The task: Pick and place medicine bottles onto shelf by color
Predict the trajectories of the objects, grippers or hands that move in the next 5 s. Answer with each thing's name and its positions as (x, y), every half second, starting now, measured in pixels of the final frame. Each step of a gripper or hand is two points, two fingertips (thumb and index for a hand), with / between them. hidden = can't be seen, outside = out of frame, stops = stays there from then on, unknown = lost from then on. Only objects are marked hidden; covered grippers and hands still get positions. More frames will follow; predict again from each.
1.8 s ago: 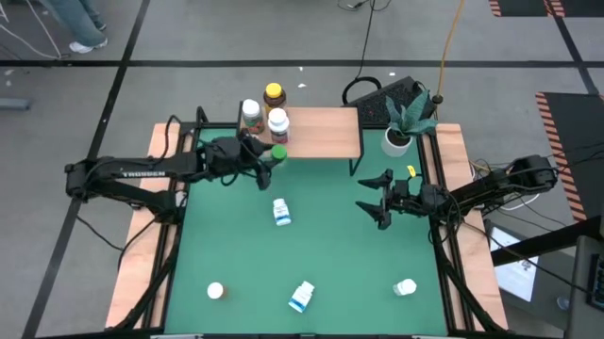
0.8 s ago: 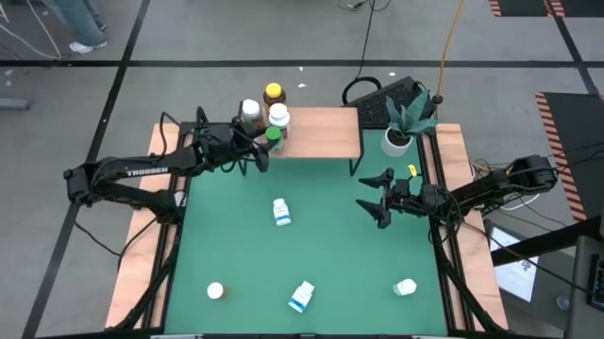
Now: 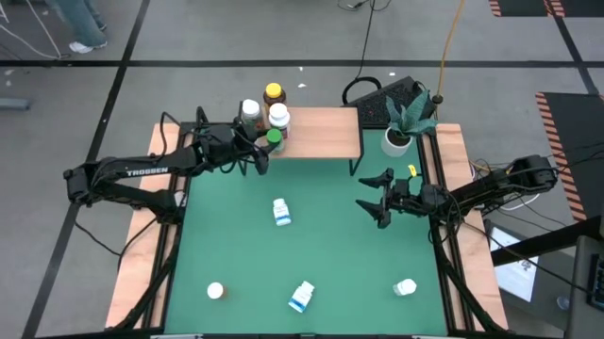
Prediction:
robot's left gripper: (273, 131)/(279, 142) (271, 128)/(280, 143) (267, 135)/(275, 151) (253, 142)/(259, 153) (254, 144)/(256, 148) (255, 145)/(255, 146) (256, 144)/(257, 145) (286, 170)/(286, 171) (307, 224)/(307, 225) (343, 268)/(343, 269) (362, 262)/(363, 270)
robot's right gripper: (355, 199)/(358, 181) (348, 203)/(351, 184) (326, 201)/(332, 180) (304, 146)/(307, 140) (295, 124)/(295, 124) (290, 123)/(290, 123) (309, 151)/(309, 151) (324, 191)/(324, 191) (355, 259)/(353, 253) (387, 275)/(381, 260) (405, 279)/(400, 265)

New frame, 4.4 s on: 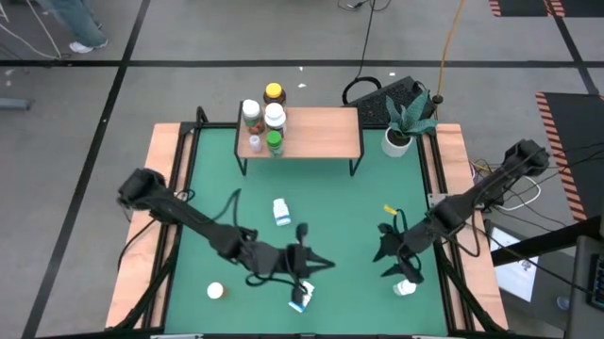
white bottle with dark blue label: (405, 287) (405, 287) (405, 287) (405, 287) (400, 284) (391, 279) (382, 278) (375, 275) stops
robot's left gripper: (336, 264)/(336, 265) (361, 264)/(361, 269) (365, 254)/(367, 270) (367, 257)/(368, 275) (364, 258)/(365, 275) (362, 258)/(363, 275) (360, 258)/(361, 275) (365, 259)/(367, 275) (370, 254)/(372, 273) (381, 257)/(384, 283) (378, 263)/(380, 285)
robot's right gripper: (382, 275)/(376, 262) (401, 275)/(396, 261) (429, 283)/(426, 270) (431, 299)/(427, 285) (413, 295)/(410, 281) (392, 284)/(389, 269) (379, 286)/(375, 272) (378, 287)/(374, 270) (384, 290)/(378, 265) (390, 273)/(387, 248) (396, 273)/(390, 248)

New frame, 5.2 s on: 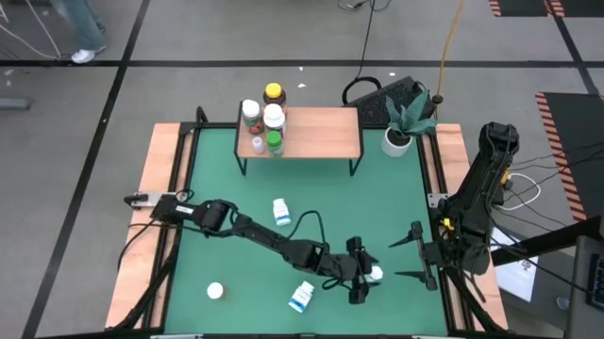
white bottle with dark blue label: (373, 273) (373, 273) (373, 273) (373, 273) (371, 262) (369, 245) (367, 229) (339, 163) (316, 110) (312, 111) (307, 111)
robot's left gripper: (379, 263)/(380, 284) (378, 262)/(380, 283) (378, 260)/(380, 281) (378, 263)/(380, 280) (379, 263)/(380, 276) (370, 250)/(372, 263) (372, 221)/(374, 234) (346, 148)/(349, 162) (319, 97)/(320, 109) (311, 96)/(312, 107) (309, 101)/(308, 112)
robot's right gripper: (396, 273)/(390, 248) (397, 274)/(391, 249) (397, 275)/(391, 249) (397, 275)/(391, 250) (396, 271)/(391, 245) (395, 265)/(392, 240) (395, 263)/(392, 238) (375, 230)/(379, 210) (364, 214)/(369, 196) (360, 199)/(368, 180) (359, 186)/(369, 168)

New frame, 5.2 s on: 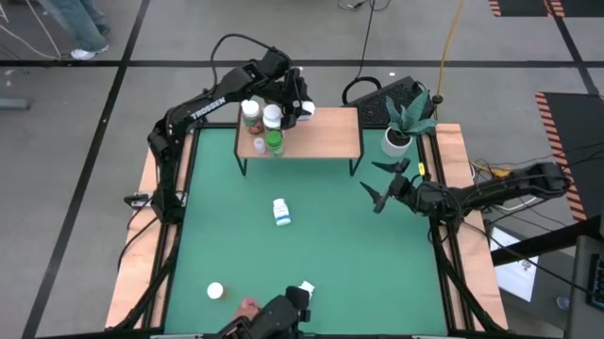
green-capped bottle: (275, 144) (275, 144) (275, 144) (275, 153) (276, 161) hidden hidden hidden hidden hidden hidden
large white bottle with purple label: (273, 122) (273, 122) (273, 122) (266, 130) (262, 137) (268, 144) (275, 151) (287, 179) (301, 208) (305, 217) (305, 218)
tiny pale bottle: (260, 146) (260, 146) (260, 146) (254, 173) (248, 195) (245, 196) stops
white bottle with dark blue label: (306, 111) (305, 111) (304, 111) (304, 109) (304, 107) (302, 107) (300, 110) (301, 129) (289, 147) (266, 149) (250, 138)
human hand: (261, 313)/(254, 300) (262, 313)/(256, 302) (261, 306)/(255, 296) (256, 306)/(250, 296) (255, 309)/(246, 300) (264, 323)/(250, 314) outside outside outside outside outside
robot's left gripper: (310, 103)/(309, 114) (311, 104)/(310, 115) (309, 104)/(308, 114) (311, 103)/(309, 113) (308, 98)/(307, 109) (307, 95)/(305, 108) (303, 98)/(301, 112) (308, 124)/(305, 137) (297, 141)/(295, 154) (268, 143)/(267, 156) (254, 129)/(255, 141)
robot's right gripper: (360, 180)/(372, 162) (356, 171)/(368, 154) (356, 160)/(369, 145) (342, 160)/(354, 144) (338, 160)/(350, 144) (337, 161)/(349, 145) (336, 163)/(347, 146) (330, 175)/(338, 156) (320, 188)/(327, 168) stops

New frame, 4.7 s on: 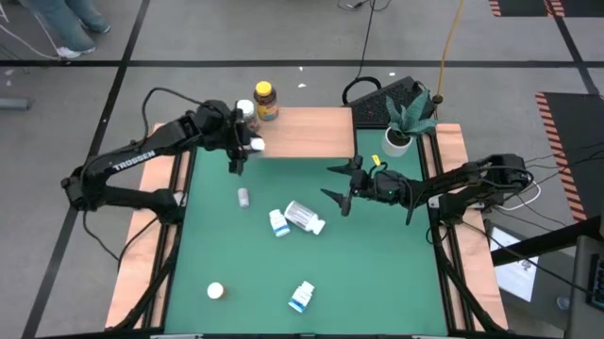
large white bottle with purple label: (305, 218) (305, 218) (305, 218) (305, 218) (305, 218) (305, 217) (305, 216) (304, 215) (294, 206) (271, 183) (250, 184)
white bottle with light blue label: (278, 223) (278, 223) (278, 223) (278, 223) (278, 223) (278, 223) (278, 223) (278, 223) (275, 225) (267, 231) (267, 231)
robot's left gripper: (260, 138)/(260, 150) (252, 129)/(253, 140) (253, 128)/(253, 142) (252, 126)/(253, 141) (247, 125)/(251, 140) (263, 181)/(264, 192) (253, 190)/(255, 196) (239, 179)/(241, 183) (225, 176)/(227, 179) stops
robot's right gripper: (320, 188)/(327, 169) (321, 188)/(327, 169) (321, 188)/(327, 169) (321, 189)/(326, 170) (320, 193)/(326, 172) (318, 212)/(319, 190) (302, 224)/(299, 204) (292, 217)/(284, 204) (277, 201)/(267, 204) (272, 193)/(263, 194) (275, 192)/(269, 189)

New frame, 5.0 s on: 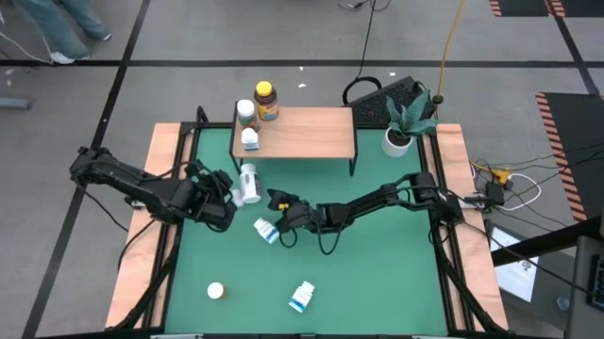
white bottle with light blue label: (267, 231) (267, 231) (267, 231) (267, 231) (267, 231) (267, 231) (267, 231) (268, 236) (269, 242) stops
robot's left gripper: (224, 176)/(226, 178) (225, 177)/(228, 179) (218, 176)/(225, 183) (216, 173)/(226, 183) (221, 171)/(230, 180) (220, 167)/(228, 177) (220, 170)/(228, 180) (238, 177)/(246, 187) (248, 184)/(256, 194) (249, 183)/(262, 197) (247, 184)/(262, 197)
robot's right gripper: (275, 192)/(269, 189) (269, 206)/(271, 192) (261, 210)/(269, 193) (255, 207)/(266, 191) (254, 201)/(267, 187) (248, 195)/(262, 182) (250, 203)/(264, 190) (266, 218)/(277, 198) (300, 199)/(313, 182) (311, 196)/(323, 181) (310, 195)/(322, 181)

